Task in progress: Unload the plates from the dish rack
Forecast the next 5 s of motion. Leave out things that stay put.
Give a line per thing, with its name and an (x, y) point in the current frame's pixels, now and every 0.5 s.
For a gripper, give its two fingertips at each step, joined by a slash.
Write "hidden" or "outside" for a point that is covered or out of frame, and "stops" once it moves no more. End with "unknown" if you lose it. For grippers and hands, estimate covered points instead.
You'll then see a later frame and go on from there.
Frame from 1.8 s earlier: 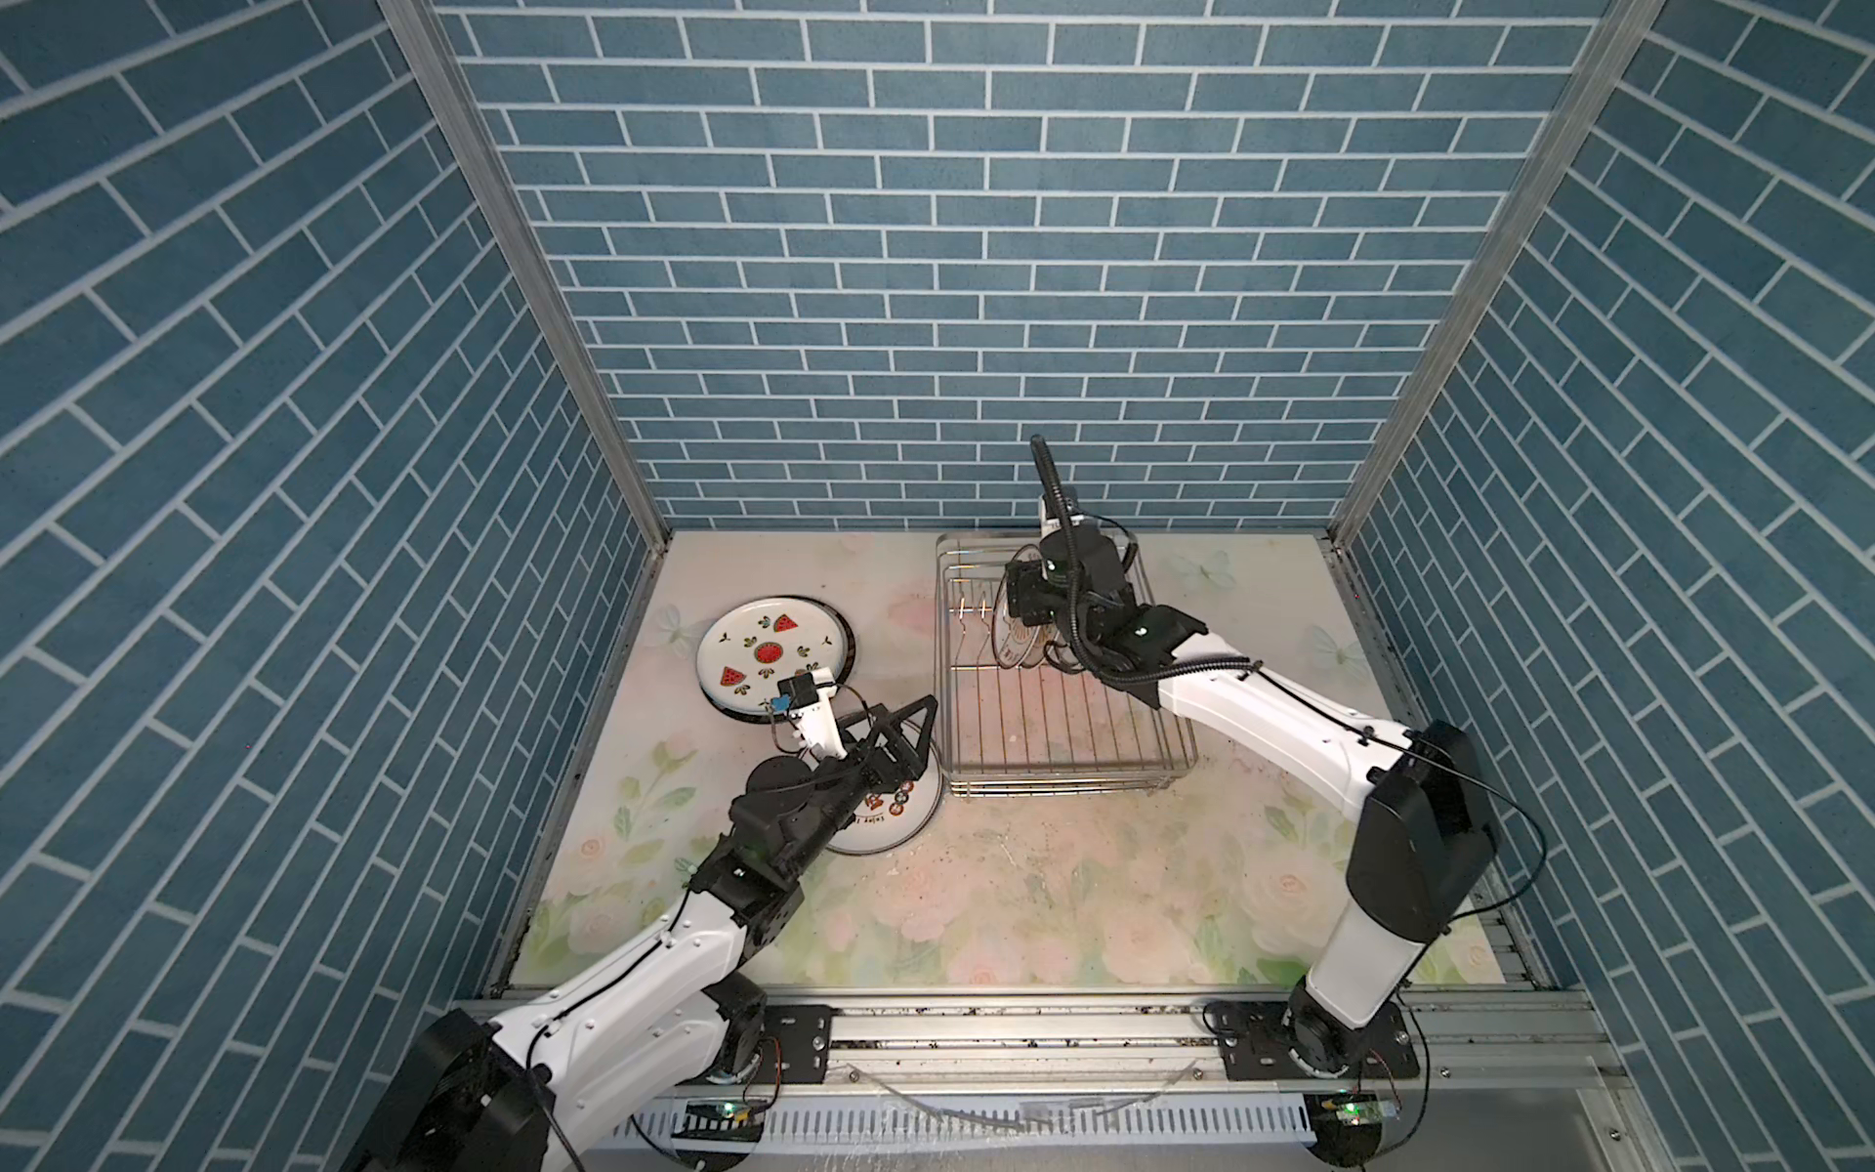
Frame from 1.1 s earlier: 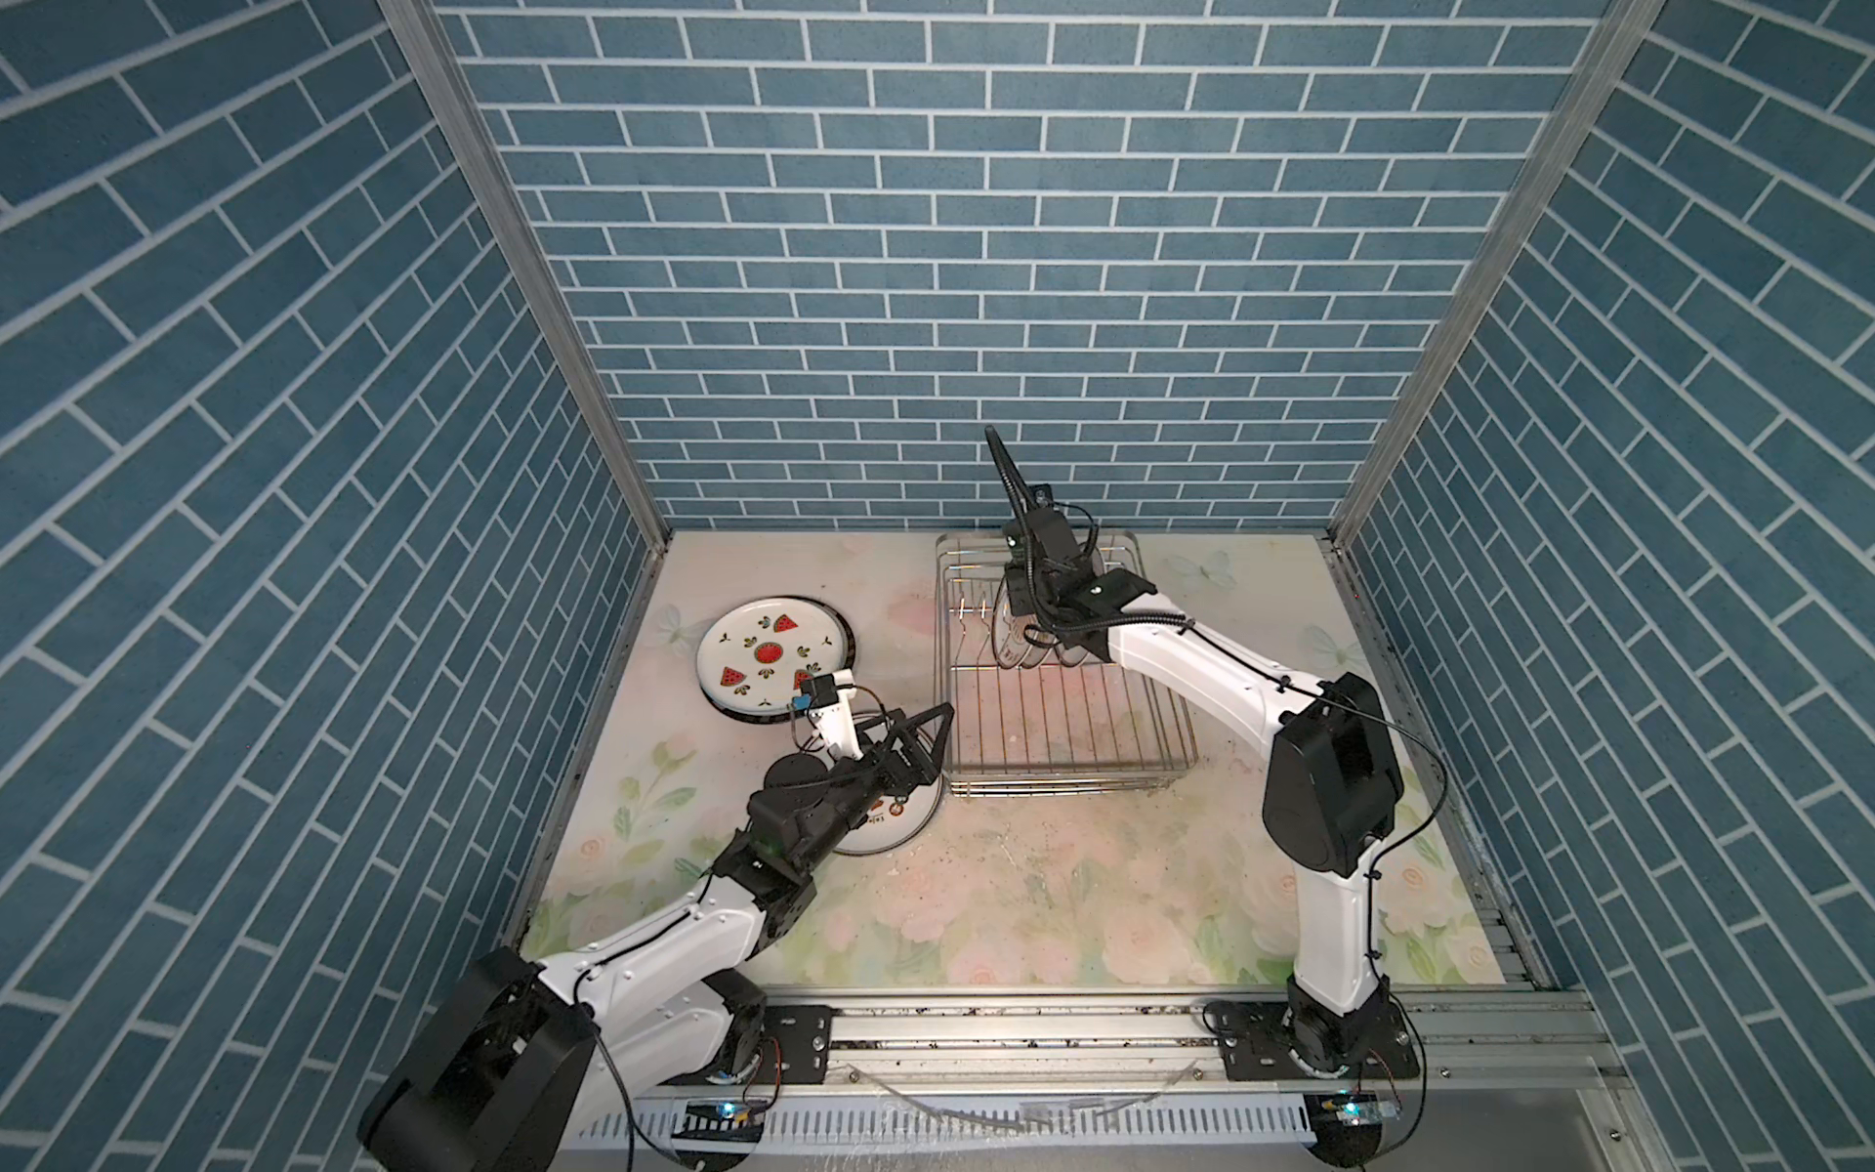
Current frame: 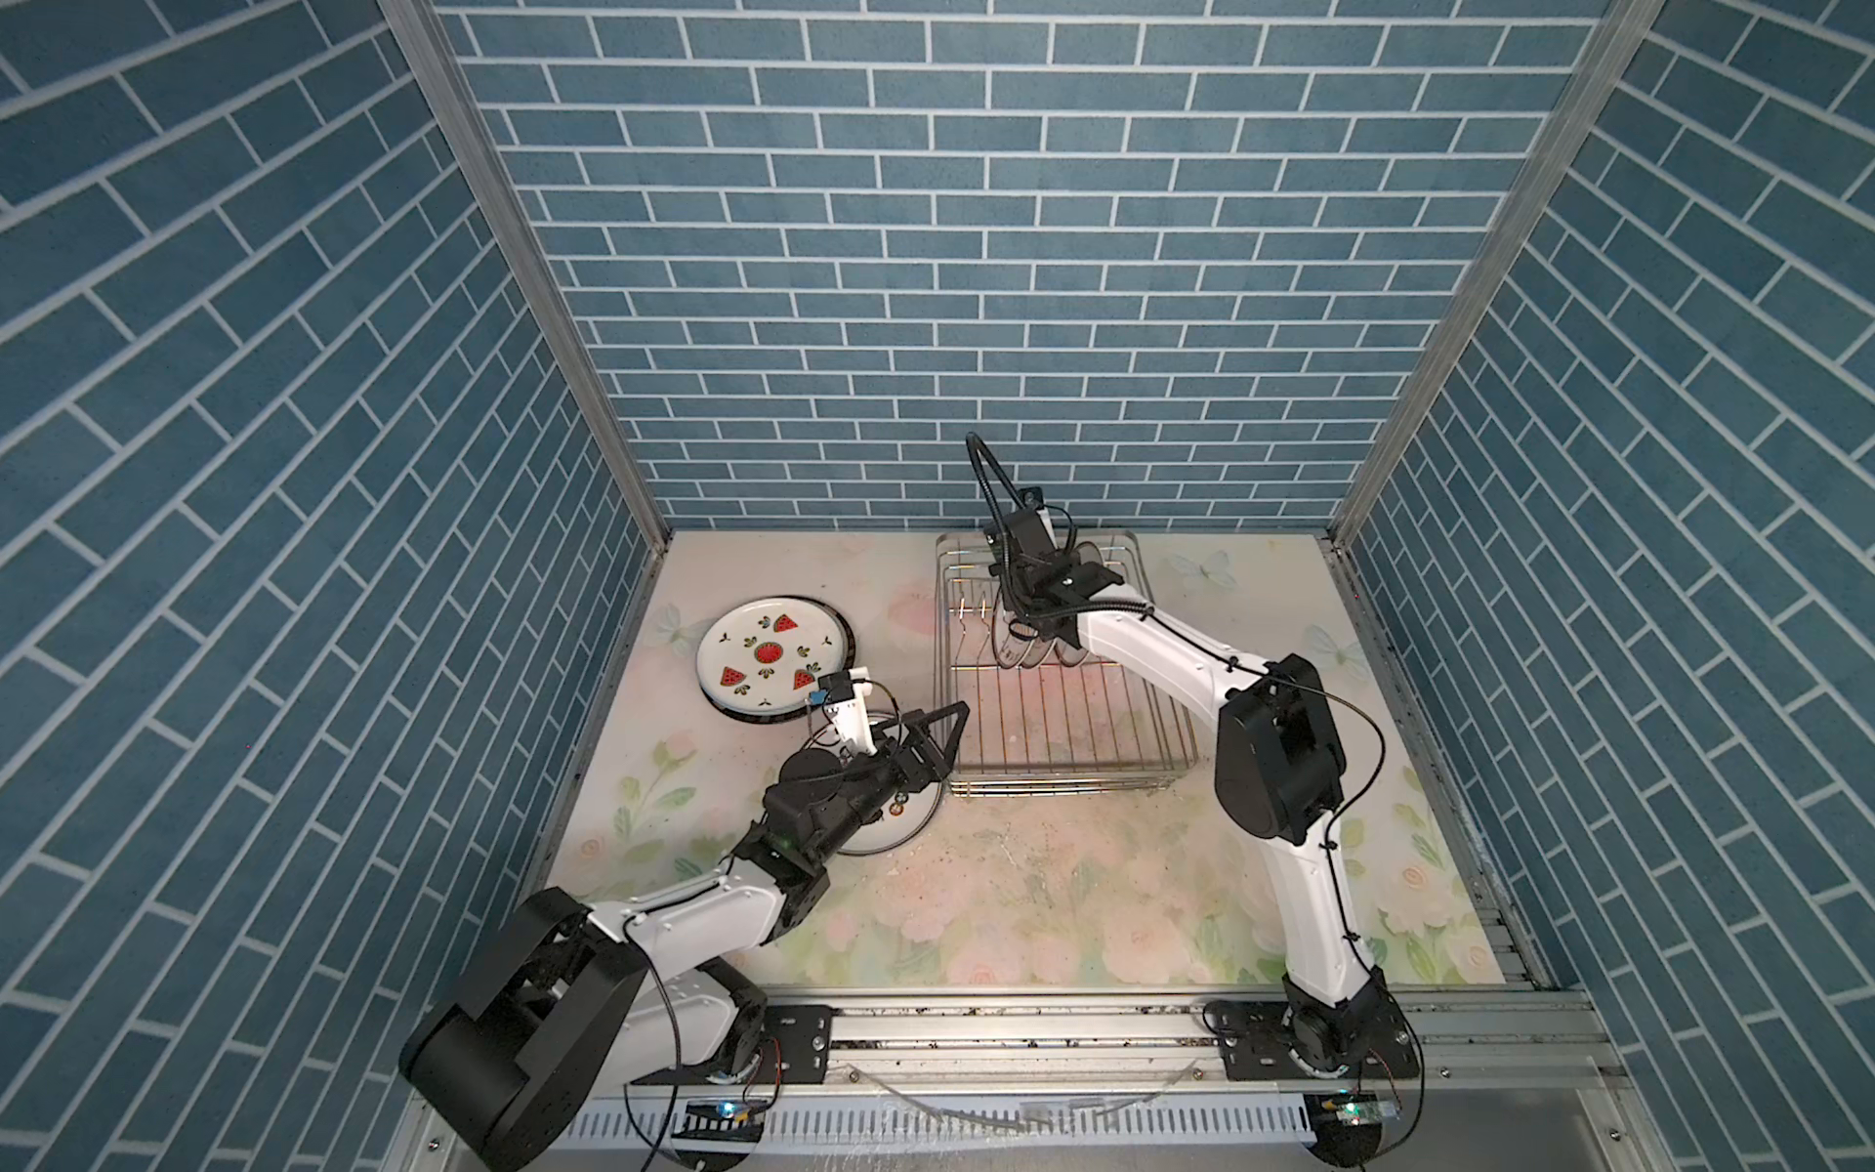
white plate with orange sunburst: (1014, 604) (1014, 604) (1017, 606) (1021, 608) (1031, 616) (1055, 651) (1081, 691) (1090, 715) stops
robot's left gripper: (926, 713)/(967, 708) (925, 714)/(966, 708) (921, 713)/(963, 706) (910, 714)/(952, 707) (906, 720)/(947, 717) (920, 715)/(959, 725) (967, 725)/(1004, 746) (999, 723)/(1020, 731) (1022, 723)/(1028, 725) stops
robot's right gripper: (1035, 565)/(1045, 564) (1029, 563)/(1035, 563) (1020, 564)/(1027, 563) (1031, 547)/(1038, 546) (1057, 569)/(1065, 568) (1101, 602)/(1107, 602) (1127, 645)/(1130, 645) (1135, 669)/(1137, 668) (1136, 676)/(1138, 675) (1139, 678)/(1142, 676) (1120, 686)/(1140, 674)

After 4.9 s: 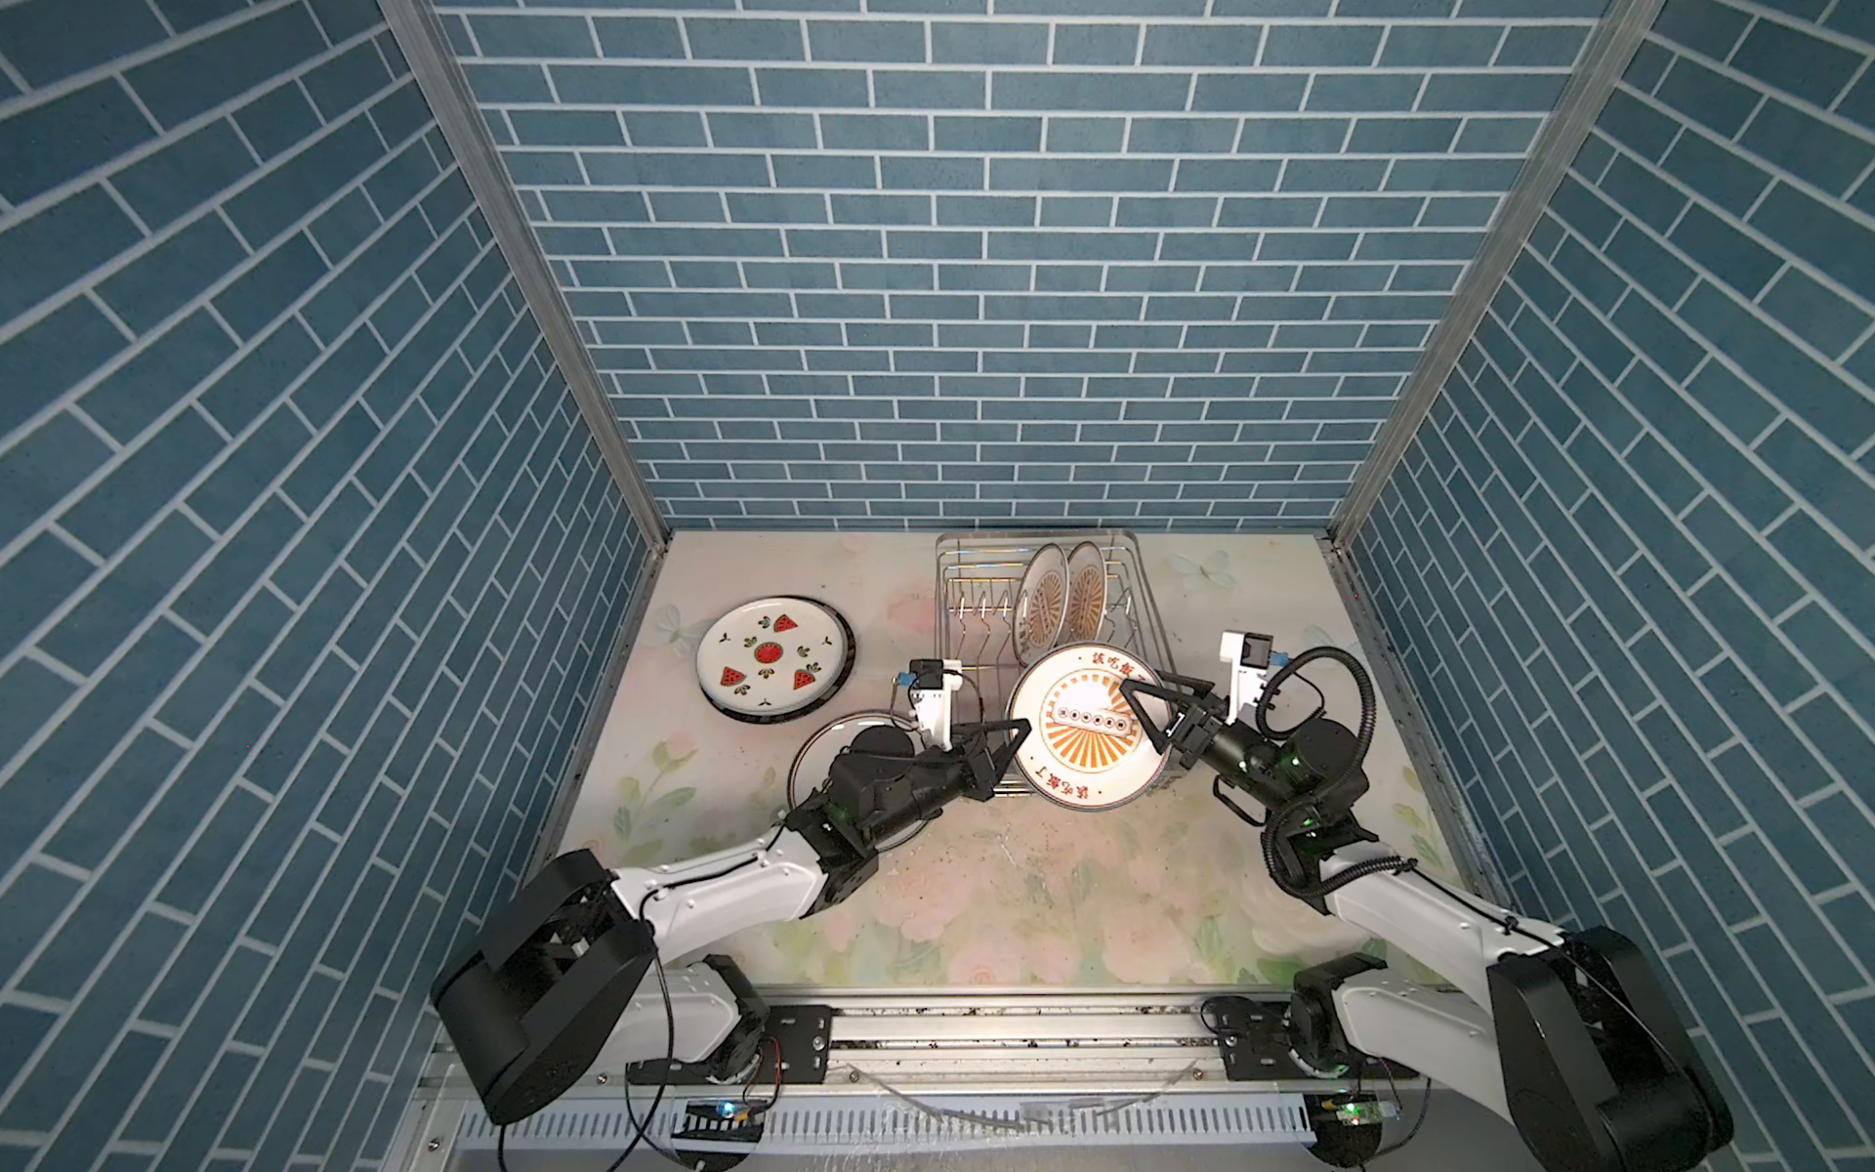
white plate with orange sunburst: (1090, 727) (1054, 716) (1019, 706) (971, 698) (879, 704) (839, 751) (850, 765) (859, 772) stops
robot's left gripper: (1027, 725)/(1029, 725) (1003, 727)/(1005, 727) (963, 718)/(965, 717) (918, 726)/(920, 725) (831, 748)/(832, 747) (798, 794)/(800, 791) (809, 806)/(811, 803) (817, 810)/(819, 807) (823, 815)/(825, 812) (825, 820)/(835, 803) (818, 827)/(836, 791)
robot's right gripper: (1124, 684)/(1140, 674) (1117, 691)/(1140, 682) (1111, 695)/(1141, 689) (1058, 726)/(1086, 694) (999, 741)/(1028, 703) (962, 743)/(994, 704) (941, 760)/(975, 718) (924, 760)/(966, 716) stops

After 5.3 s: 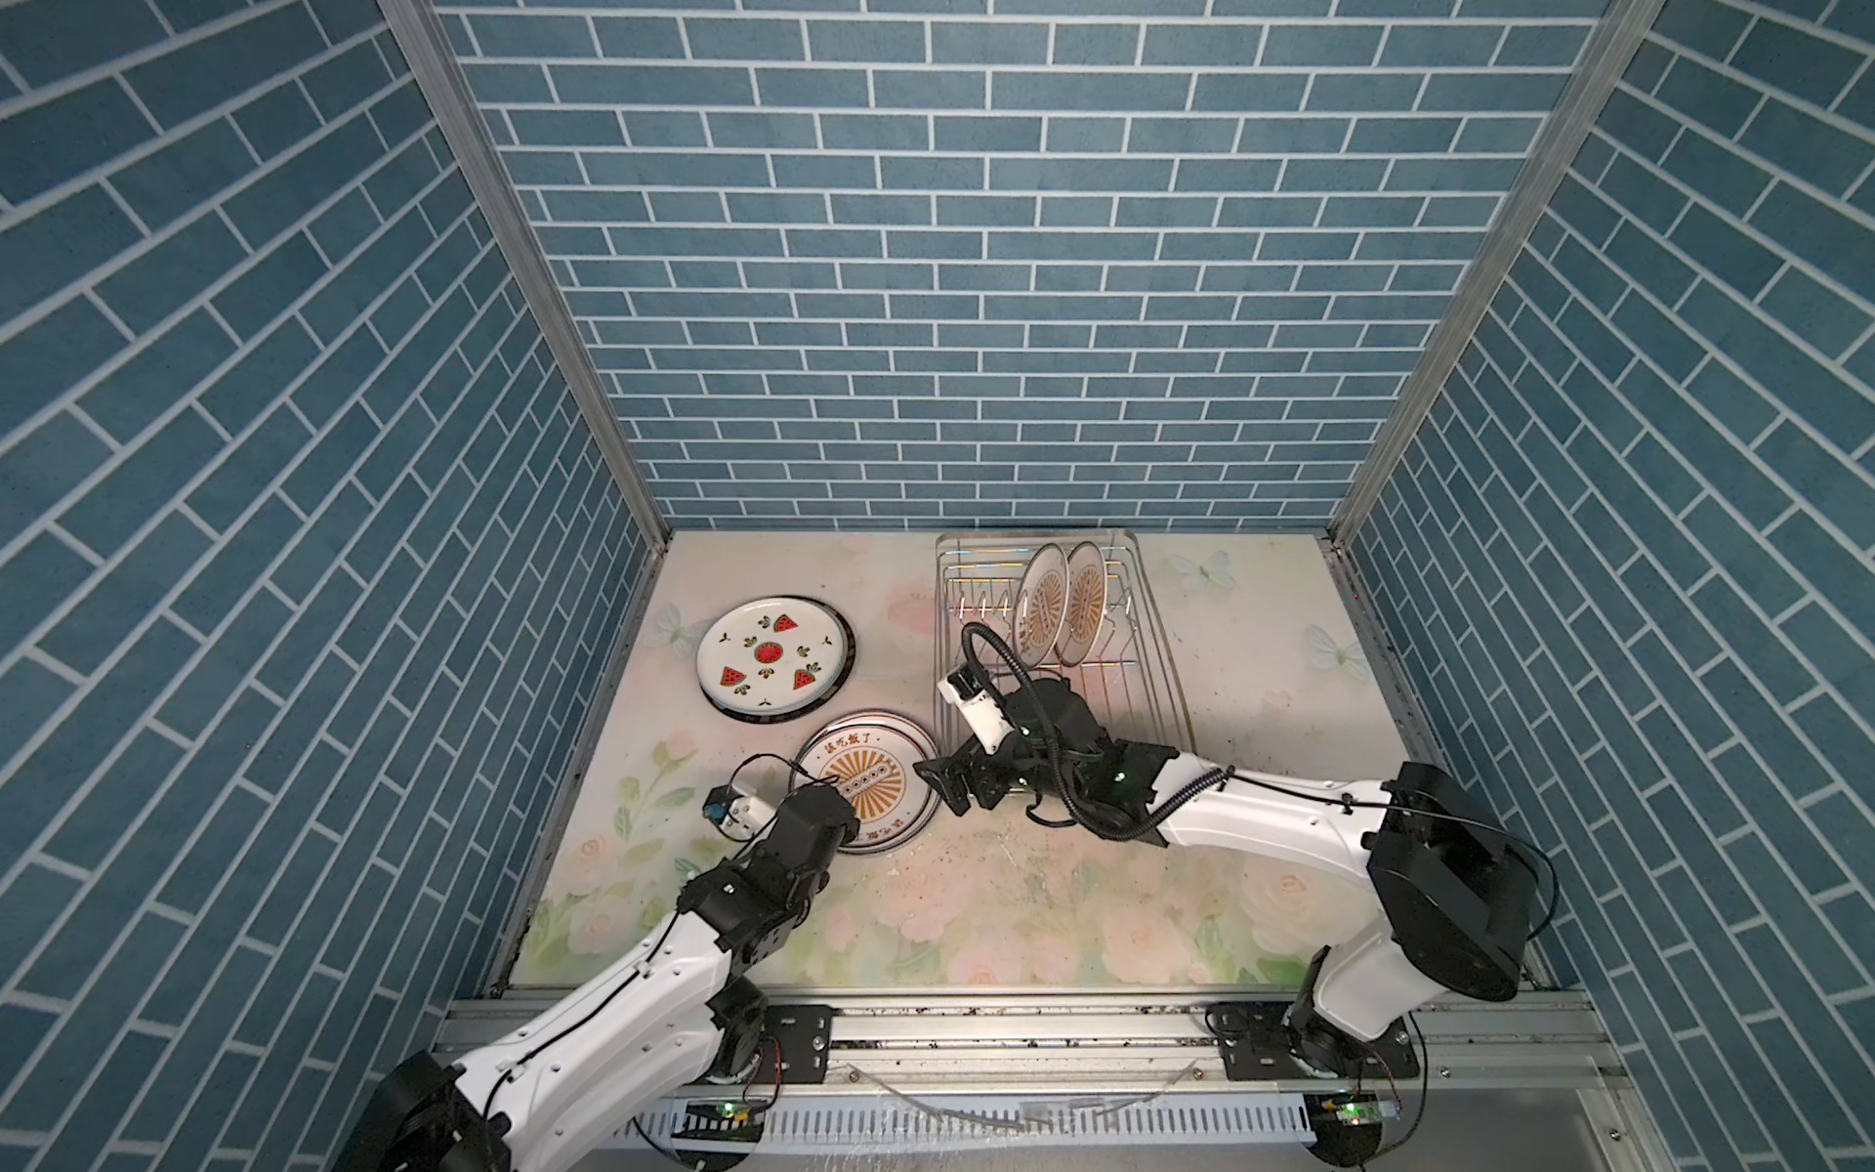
robot's left gripper: (811, 829)/(832, 789) (807, 827)/(827, 791) (803, 826)/(824, 791) (792, 810)/(837, 754) (858, 742)/(913, 725) (946, 707)/(1001, 715) (966, 701)/(1019, 715) (948, 715)/(1000, 723) stops
robot's right gripper: (915, 769)/(965, 720) (915, 768)/(964, 719) (915, 769)/(964, 719) (923, 768)/(972, 716) (973, 696)/(1044, 670) (1048, 602)/(1120, 593) (1040, 567)/(1079, 563) (1050, 569)/(1071, 567) stops

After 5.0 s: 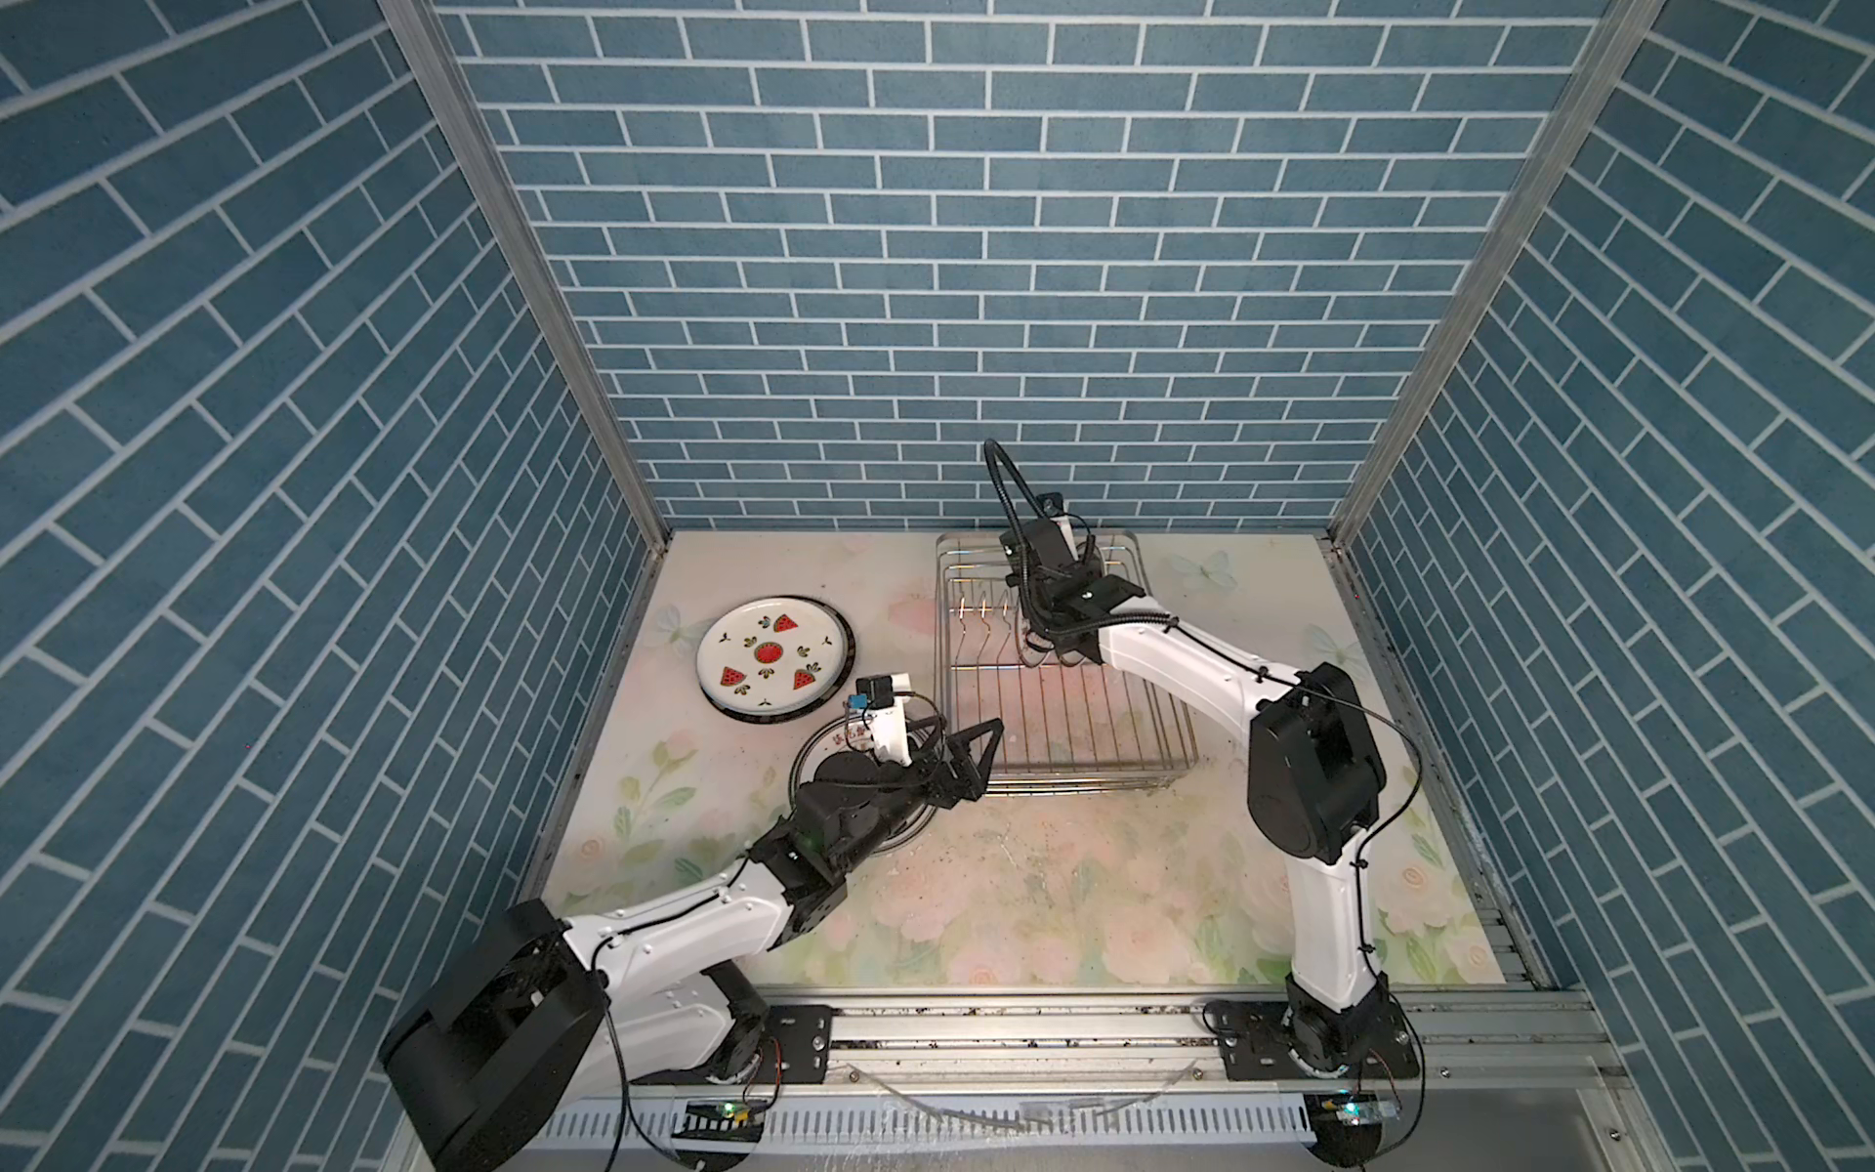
white plate with orange sunburst: (1040, 601) (1043, 598) (1049, 598) (1058, 604) (1055, 630) (1039, 670) (1035, 681) (1032, 688) stops
robot's left gripper: (947, 718)/(1000, 725) (934, 715)/(989, 720) (926, 717)/(982, 720) (927, 720)/(981, 723) (954, 727)/(1002, 732) (961, 730)/(990, 729) (967, 730)/(979, 728) (978, 729)/(985, 728) stops
robot's right gripper: (1060, 567)/(1065, 567) (1066, 556)/(1072, 556) (1080, 557)/(1086, 556) (1102, 571)/(1108, 570) (1108, 598)/(1112, 598) (1100, 644)/(1103, 643) (1094, 649)/(1096, 648) (1092, 655)/(1095, 655) (1090, 655)/(1093, 654) (1071, 666)/(1098, 656) (1055, 680)/(1094, 667)

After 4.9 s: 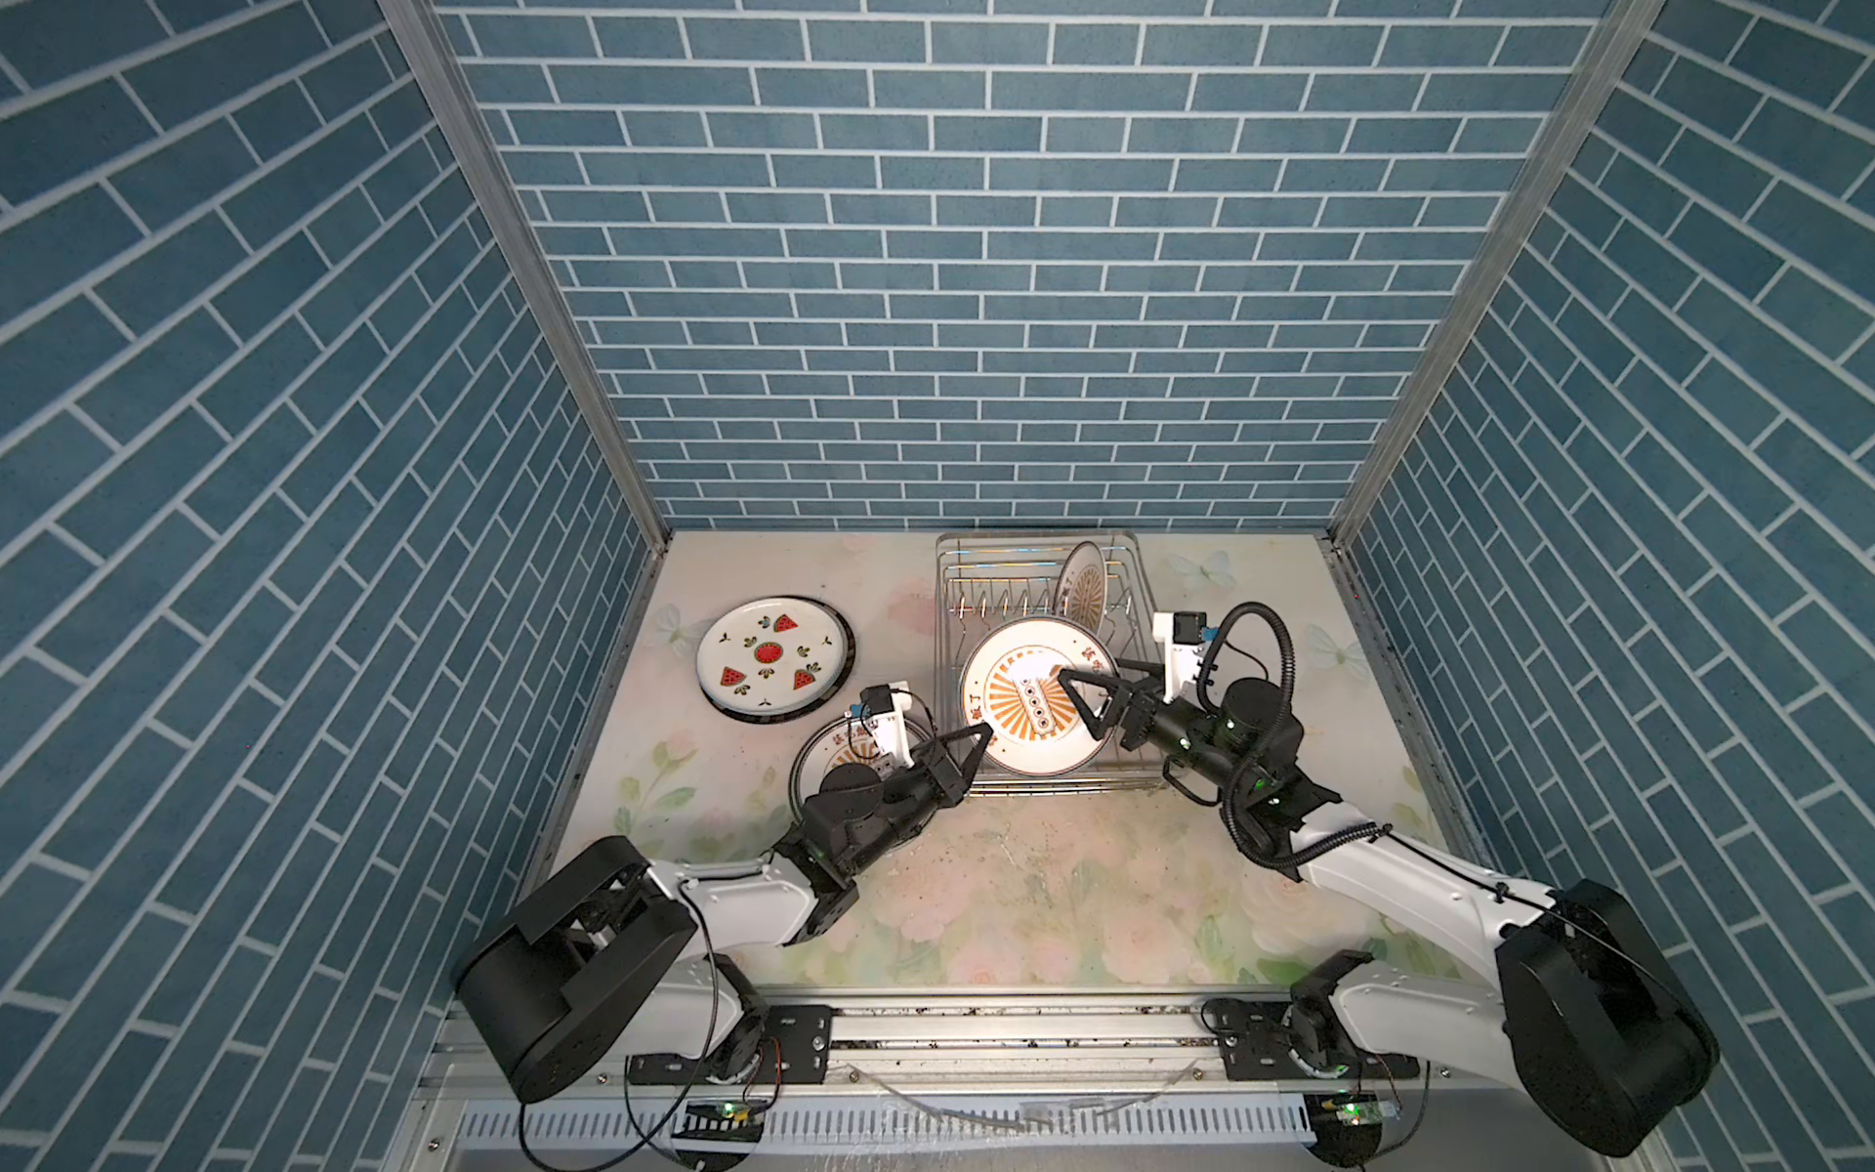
white plate with orange sunburst: (1037, 697) (996, 687) (955, 677) (873, 694) (847, 730) (849, 746) (851, 760) (854, 766) stops
robot's left gripper: (988, 729)/(990, 728) (967, 723)/(969, 722) (908, 718)/(910, 717) (838, 742)/(840, 739) (814, 777)/(817, 774) (817, 796)/(819, 793) (824, 803)/(825, 799) (828, 809)/(830, 805) (829, 816)/(836, 799) (822, 828)/(837, 793) (812, 830)/(828, 795)
robot's right gripper: (1061, 674)/(1097, 663) (1038, 699)/(1087, 676) (1035, 702)/(1085, 674) (991, 707)/(1042, 674) (956, 717)/(1007, 677) (936, 734)/(983, 687) stops

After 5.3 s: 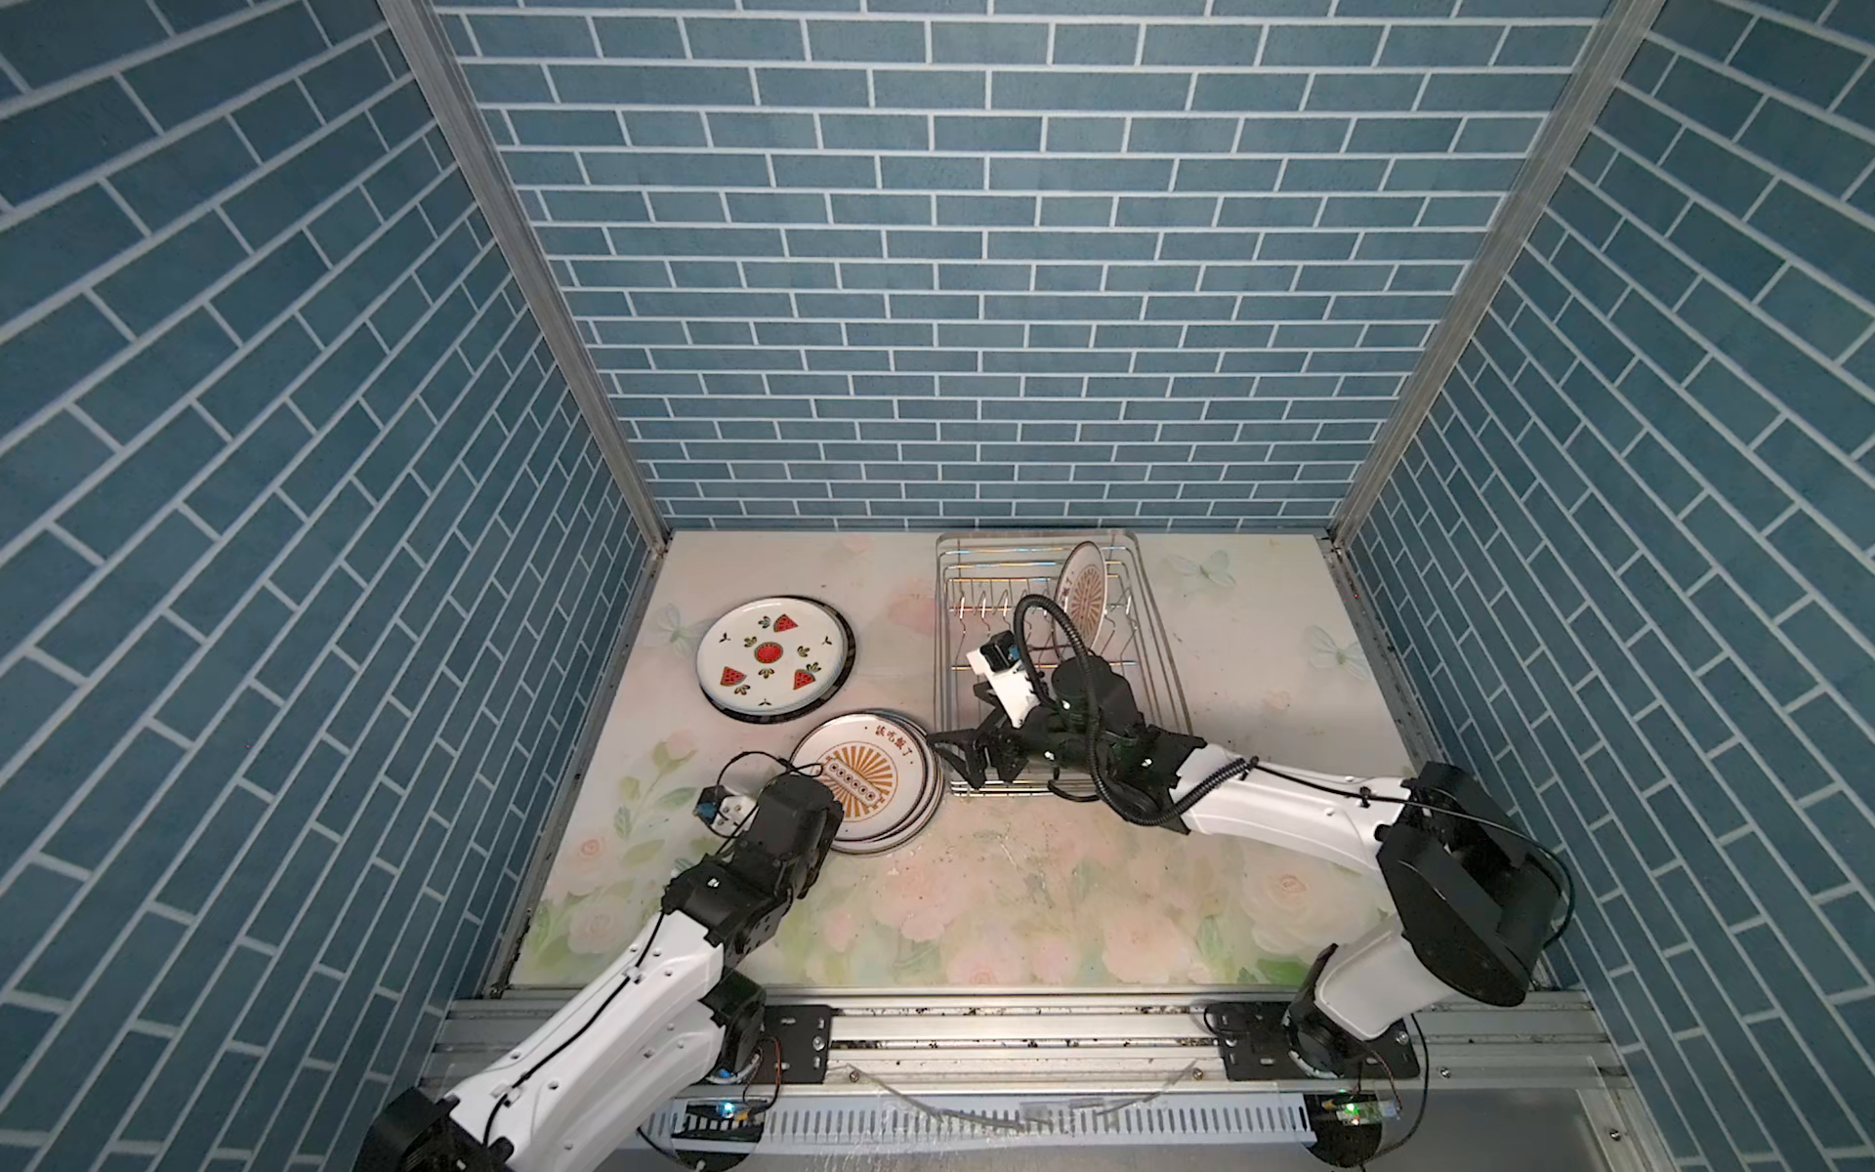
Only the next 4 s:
robot's left gripper: (811, 830)/(826, 797) (820, 829)/(835, 797) (806, 830)/(827, 780) (833, 776)/(873, 736) (917, 744)/(964, 752) (973, 688)/(1024, 707) (993, 685)/(1043, 701) stops
robot's right gripper: (927, 741)/(972, 693) (928, 740)/(973, 693) (928, 740)/(973, 692) (939, 726)/(986, 685) (1028, 648)/(1096, 638) (1075, 572)/(1148, 573) (1087, 570)/(1113, 569) stops

